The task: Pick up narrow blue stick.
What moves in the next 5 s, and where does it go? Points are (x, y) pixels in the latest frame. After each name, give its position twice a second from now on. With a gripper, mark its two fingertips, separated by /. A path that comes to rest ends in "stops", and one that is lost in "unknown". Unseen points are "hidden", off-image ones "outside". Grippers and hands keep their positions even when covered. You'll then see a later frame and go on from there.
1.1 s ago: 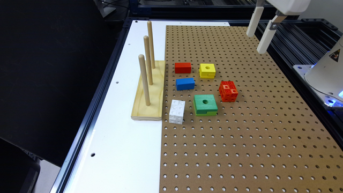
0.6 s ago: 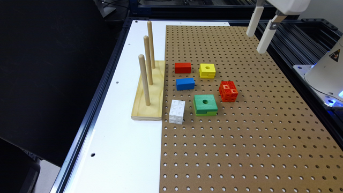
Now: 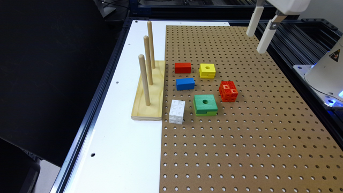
white robot gripper: (260, 52)/(249, 36) (260, 51)/(248, 35) (256, 49)/(245, 33) (241, 54)/(232, 36) (233, 54)/(225, 36) (220, 53)/(214, 36) (210, 53)/(206, 37) (206, 55)/(202, 38) (201, 60)/(198, 43) (194, 68)/(191, 50) (192, 76)/(190, 59)

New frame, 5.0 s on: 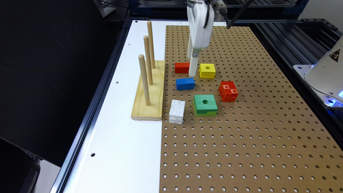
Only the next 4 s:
blue rectangular block: (185, 84) (185, 84) (185, 84) (185, 84) (185, 84) (185, 84) (185, 84) (186, 79) (189, 66)
white robot gripper: (192, 75)/(190, 58) (190, 85)/(188, 67) (188, 86)/(185, 68) (186, 91)/(184, 72) (186, 96)/(184, 77) (185, 97)/(183, 80) (184, 92)/(184, 82) (184, 87)/(184, 77) (187, 74)/(187, 65)

